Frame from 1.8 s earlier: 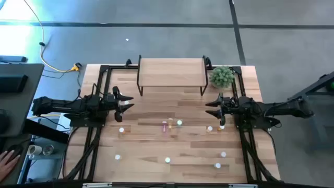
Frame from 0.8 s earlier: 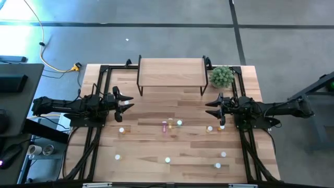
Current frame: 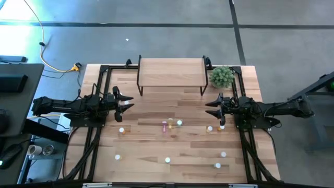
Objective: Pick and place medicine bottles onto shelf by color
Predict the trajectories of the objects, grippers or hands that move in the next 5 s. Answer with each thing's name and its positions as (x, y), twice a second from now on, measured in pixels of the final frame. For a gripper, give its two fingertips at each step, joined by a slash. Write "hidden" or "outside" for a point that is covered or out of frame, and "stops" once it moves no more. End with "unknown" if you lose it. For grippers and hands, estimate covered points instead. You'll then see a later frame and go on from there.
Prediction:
robot's right gripper: (205, 111)/(205, 105) (205, 111)/(205, 105) (205, 111)/(205, 105) (205, 111)/(205, 105) (205, 109)/(205, 104) (205, 109)/(205, 103) (209, 103)/(208, 97) (200, 101)/(201, 93) (188, 115)/(187, 106) (182, 125)/(181, 116) (178, 128)/(177, 119)

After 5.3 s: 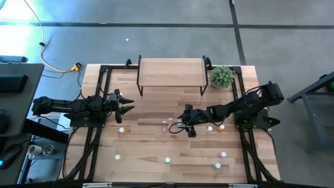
green bottle with white cap: (180, 124) (180, 124) (180, 124) (180, 113) (181, 102) (182, 91) (186, 82) (190, 73) (194, 64) stops
robot's right gripper: (178, 127)/(178, 119) (179, 128)/(178, 119) (179, 127)/(178, 121) (179, 126)/(178, 122) (178, 121)/(178, 118) (181, 91)/(182, 87) (193, 61)/(196, 58) (192, 62)/(195, 59) (192, 64)/(194, 62) stops

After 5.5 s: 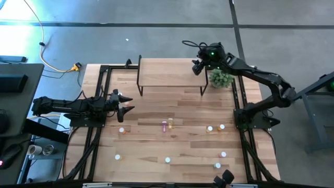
robot's left gripper: (133, 100)/(135, 107) (128, 95)/(131, 101) (123, 94)/(127, 99) (123, 98)/(128, 102) (123, 100)/(129, 104) (125, 101)/(131, 105) (125, 102)/(130, 105) (126, 102)/(129, 104) (124, 99)/(127, 101) (122, 73)/(125, 75) (128, 45)/(132, 48)
robot's right gripper: (192, 61)/(196, 56) (195, 53)/(200, 48) (195, 53)/(200, 48) (196, 55)/(200, 50) stops

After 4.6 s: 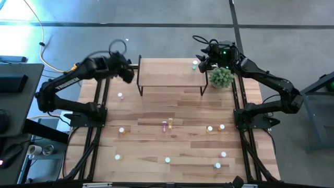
robot's left gripper: (121, 66)/(125, 68) (133, 44)/(136, 47) (147, 56)/(149, 59) (148, 60)/(150, 63) stops

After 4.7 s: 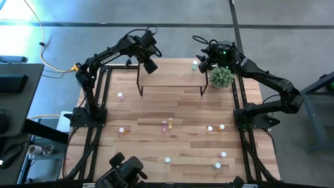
robot's left gripper: (147, 61)/(150, 65) (147, 61)/(149, 65) (146, 61)/(150, 66) (145, 56)/(149, 61) (145, 62)/(148, 68) (146, 79)/(149, 86) (151, 98)/(152, 104) (160, 107)/(160, 115) stops
robot's right gripper: (196, 56)/(200, 51) (196, 56)/(200, 51) (196, 56)/(200, 51) (196, 56)/(200, 51) (199, 62)/(202, 57) (200, 83)/(203, 77) (201, 105)/(203, 100) (206, 121)/(208, 115) (209, 128)/(211, 121) (209, 132)/(212, 126) (207, 129)/(213, 127)

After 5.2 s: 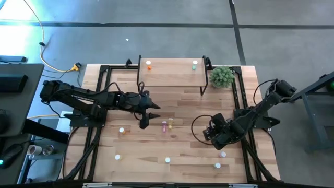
yellow bottle with white cap: (209, 130) (209, 130) (206, 127) (204, 125) hidden hidden (186, 58) (182, 62) stops
robot's left gripper: (160, 109)/(160, 116) (160, 110)/(160, 117) (160, 110)/(160, 117) (160, 106)/(160, 114) (155, 91)/(157, 98) (150, 84)/(153, 90) stops
robot's right gripper: (207, 129)/(213, 127) (207, 130)/(213, 127) (208, 129)/(211, 128) (205, 128)/(208, 126) (189, 108)/(192, 106) (184, 75)/(186, 72) (185, 57)/(188, 54) (181, 68)/(183, 65) stops

